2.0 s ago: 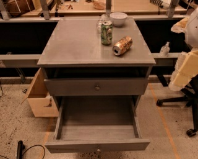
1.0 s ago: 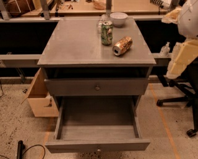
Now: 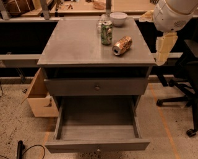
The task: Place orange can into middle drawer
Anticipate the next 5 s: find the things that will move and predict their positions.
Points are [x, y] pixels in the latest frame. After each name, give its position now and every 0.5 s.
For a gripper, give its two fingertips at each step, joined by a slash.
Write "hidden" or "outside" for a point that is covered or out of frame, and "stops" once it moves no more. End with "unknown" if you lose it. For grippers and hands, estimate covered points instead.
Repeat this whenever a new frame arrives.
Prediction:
orange can: [123, 46] [123, 46] [123, 46] [123, 46] [123, 46] [123, 46] [123, 46] [122, 46] [121, 48] [125, 46] [132, 45]
robot gripper: [139, 20]/[160, 64] [136, 20]/[159, 60] [132, 20]/[160, 53] [126, 24]/[155, 52] [119, 28]/[150, 50] [113, 33]/[144, 48] [108, 37]/[135, 48] [110, 44]/[125, 52] [111, 47]/[123, 55] [115, 43]/[128, 54] [122, 40]/[135, 54]

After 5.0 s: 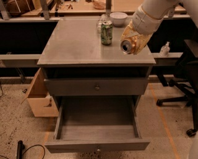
orange can: [132, 45] [123, 56] [114, 67] [102, 81] [93, 90] [91, 95] [99, 105] [103, 111] [103, 115] [103, 120] [100, 122]
robot gripper: [122, 40]/[135, 54] [113, 49]/[123, 65] [104, 57]/[112, 76] [94, 70]/[98, 90] [84, 80]/[87, 98] [83, 86]/[86, 103] [92, 98]/[93, 112] [97, 105]/[98, 118] [98, 109]/[99, 121] [98, 114]/[99, 126] [99, 115]/[100, 130]

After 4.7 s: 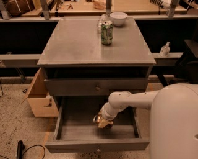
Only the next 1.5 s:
orange can: [103, 121] [99, 122] [95, 123] [92, 123]
robot gripper: [98, 116]/[99, 127] [100, 114]/[101, 131] [101, 113]/[102, 135] [102, 113]/[103, 138]

